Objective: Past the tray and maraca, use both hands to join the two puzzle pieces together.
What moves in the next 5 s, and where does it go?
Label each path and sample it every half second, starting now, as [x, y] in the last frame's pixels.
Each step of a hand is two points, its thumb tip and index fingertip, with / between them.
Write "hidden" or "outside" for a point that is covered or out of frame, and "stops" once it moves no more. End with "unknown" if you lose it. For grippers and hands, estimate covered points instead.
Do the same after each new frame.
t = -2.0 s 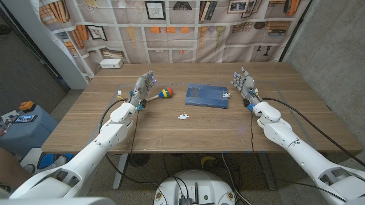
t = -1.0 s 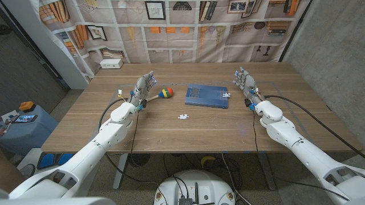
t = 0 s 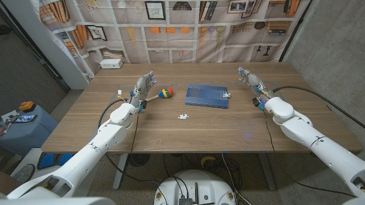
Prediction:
left robot hand: [152, 72]/[153, 76] [150, 73]/[151, 78] [148, 74]/[149, 79] [146, 75]/[147, 81] [145, 76]/[146, 82] [144, 77]/[145, 83] [143, 78]/[145, 84] [143, 78]/[144, 85] stops
right robot hand: [239, 69]/[240, 69] [236, 74]/[238, 71] [232, 78]/[236, 72] [229, 83]/[234, 73] [232, 84]/[233, 75] [232, 87]/[232, 77] [229, 91]/[230, 79] [229, 93]/[230, 81] [229, 95]/[230, 84] [230, 97]/[230, 87] [230, 98]/[230, 88]

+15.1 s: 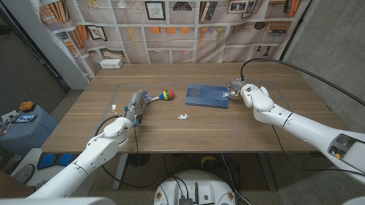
colorful maraca: [162, 97] [162, 97] [162, 97] [162, 97] [164, 95] [168, 92] stops
left robot hand: [147, 89]/[147, 95] [147, 89]/[147, 95] [147, 90]/[147, 95] [147, 90]/[147, 95] [147, 91]/[147, 96] [147, 92]/[148, 97] [147, 89]/[148, 94] [148, 86]/[148, 91] [152, 85]/[150, 89] [155, 86]/[154, 87] [157, 89]/[159, 85]

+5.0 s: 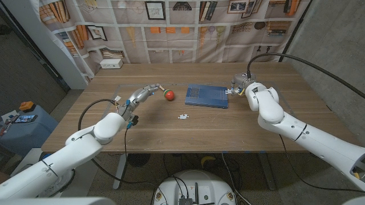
left robot hand: [157, 89]/[159, 85] [160, 93]/[161, 88] [163, 97]/[164, 91] [167, 102]/[167, 95] [170, 107]/[171, 99] [171, 113]/[174, 104] [173, 117]/[176, 108] [174, 120]/[178, 112] [176, 123]/[180, 115] [177, 125]/[182, 117] [178, 127]/[182, 118]

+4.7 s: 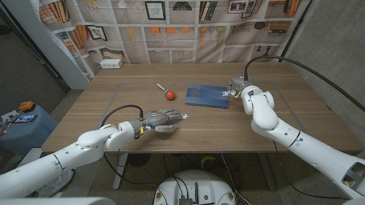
white puzzle piece: [226, 93] [223, 93] [221, 93] [219, 94] [216, 94] [213, 96] [210, 97] [208, 99] [206, 101] [205, 102] [204, 103]
right robot hand: [229, 95]/[229, 92] [226, 95]/[226, 92] [225, 95]/[225, 92] [222, 95]/[222, 92] [220, 96]/[220, 93] [217, 97]/[217, 95] [213, 99]/[213, 96] [211, 101]/[211, 98] [210, 103]/[210, 100] [208, 104]/[208, 101] [207, 105]/[207, 102]

